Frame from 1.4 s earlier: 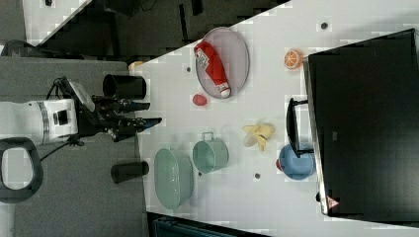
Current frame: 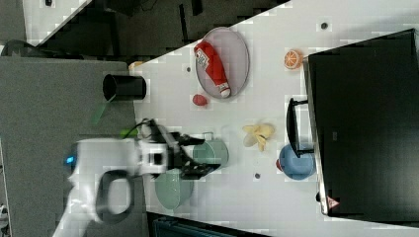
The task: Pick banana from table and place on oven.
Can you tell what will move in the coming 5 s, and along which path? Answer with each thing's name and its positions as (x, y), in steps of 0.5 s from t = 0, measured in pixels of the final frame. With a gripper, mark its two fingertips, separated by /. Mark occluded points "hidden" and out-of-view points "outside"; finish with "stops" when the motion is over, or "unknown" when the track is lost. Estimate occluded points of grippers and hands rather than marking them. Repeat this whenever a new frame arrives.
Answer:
yellow peeled plush banana: (259, 136) (259, 136) (259, 136) (260, 135) (240, 130) (200, 122) (243, 133) (286, 144) (319, 138) (346, 121) (349, 119)
black two-finger gripper: (204, 141)/(221, 166) (225, 135)/(240, 157) (246, 129)/(260, 148) (252, 130)/(262, 142) (232, 128)/(239, 136) (190, 121)/(197, 129) (231, 131)/(239, 142) (273, 140)/(281, 154) (304, 134)/(315, 151) (330, 118)/(345, 139) (292, 128)/(318, 154)

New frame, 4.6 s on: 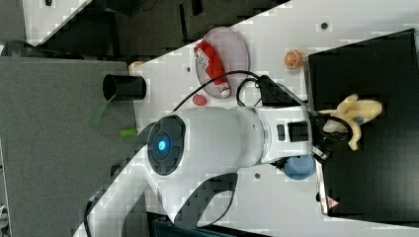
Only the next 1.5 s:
black two-finger gripper: (333, 117)/(348, 137) (287, 130)/(314, 157) (211, 139)/(243, 168) (144, 141)/(172, 168)

